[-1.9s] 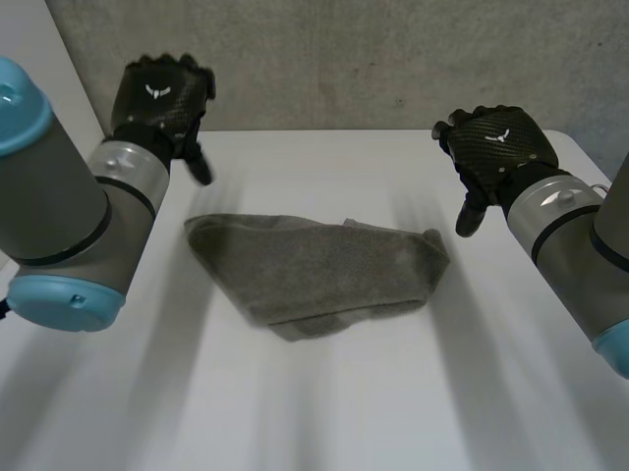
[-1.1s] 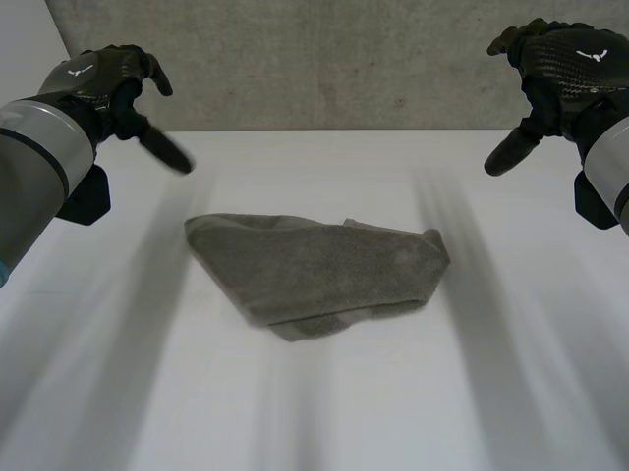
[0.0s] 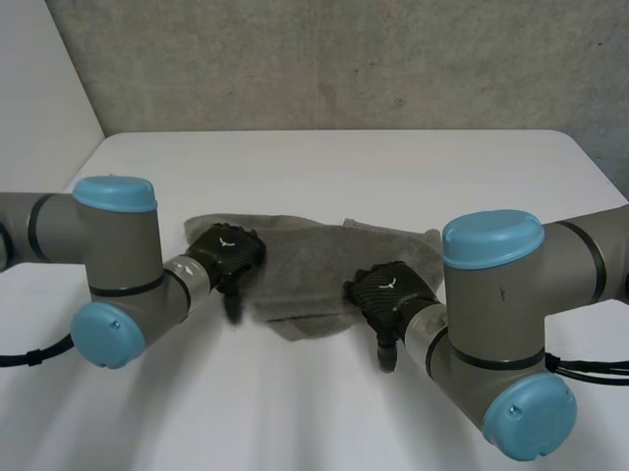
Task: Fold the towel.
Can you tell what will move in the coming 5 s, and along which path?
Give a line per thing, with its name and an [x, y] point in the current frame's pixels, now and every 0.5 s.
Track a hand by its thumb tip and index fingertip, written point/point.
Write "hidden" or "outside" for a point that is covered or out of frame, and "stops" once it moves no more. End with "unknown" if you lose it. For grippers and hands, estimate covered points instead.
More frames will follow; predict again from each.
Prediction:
grey towel: [313, 269] [316, 270] [318, 270] [317, 269] [313, 269] [313, 269] [315, 269] [317, 270] [321, 271] [324, 271] [310, 241]
left robot hand: [235, 321]/[261, 263] [250, 292]/[263, 271] [232, 259]/[243, 242] [214, 236]/[222, 223] [210, 252]/[222, 231] [232, 298]/[255, 256] [238, 308]/[262, 265] [245, 317]/[269, 275] [248, 296]/[267, 264] [250, 275]/[265, 254] [237, 205]/[250, 184]
right robot hand: [387, 369]/[348, 293] [387, 328]/[361, 282] [396, 305]/[367, 256] [361, 319]/[327, 267] [311, 363]/[276, 311] [342, 372]/[311, 322] [384, 339]/[358, 292] [426, 306]/[405, 263] [430, 302]/[412, 263] [435, 299]/[419, 263] outside

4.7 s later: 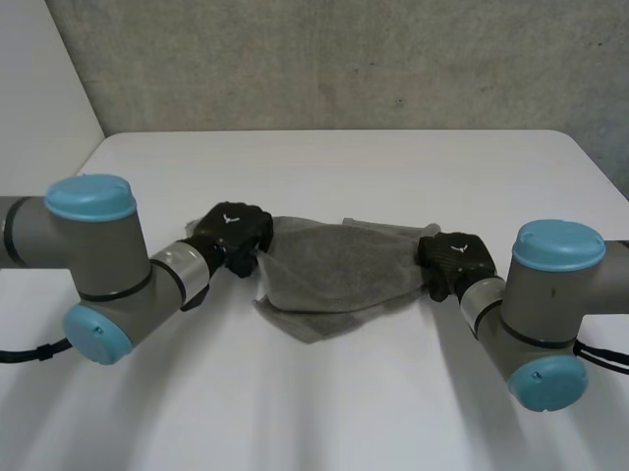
grey towel: [325, 272] [300, 221] [275, 169] [251, 214] [243, 230] [242, 231] [248, 229] [254, 228] [273, 232] [313, 246] [352, 260]
left robot hand: [252, 267]/[264, 249] [227, 164]/[241, 141] [203, 62]/[218, 33] [211, 204]/[223, 181] [190, 258]/[199, 236] [174, 264]/[183, 242] [181, 255]/[191, 233] [188, 247]/[199, 225] [201, 258]/[211, 228] [221, 298]/[232, 250] [241, 338]/[252, 272]
right robot hand: [436, 297]/[422, 263] outside outside [407, 289]/[367, 217] [349, 297]/[320, 216] [313, 287]/[294, 210] [330, 250]/[315, 197] [347, 214]/[336, 183] [375, 202]/[364, 184] [417, 230]/[403, 207] [459, 257]/[441, 230]

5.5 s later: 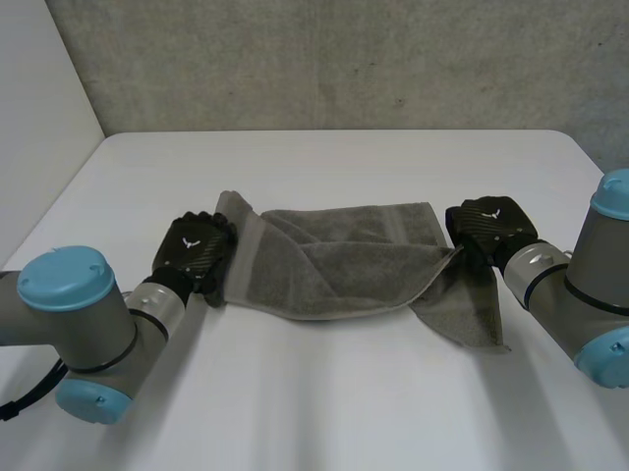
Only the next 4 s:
grey towel: [359, 265] [359, 265] [359, 268] [352, 268] [331, 265] [342, 237] [352, 210] [318, 123] [290, 152]
left robot hand: [216, 303]/[231, 251] [217, 288]/[230, 263] [217, 305]/[232, 265] [201, 284]/[213, 260] [151, 253]/[157, 232] [132, 202]/[143, 180] [114, 151]/[130, 128] [97, 48]/[112, 27] [122, 130]/[132, 109]
right robot hand: [473, 267]/[457, 245] [470, 269]/[454, 247] [467, 277]/[449, 254] [464, 292]/[447, 264] [463, 326]/[447, 272] [499, 240]/[479, 201] [535, 155]/[511, 130] outside [435, 177]/[411, 152]

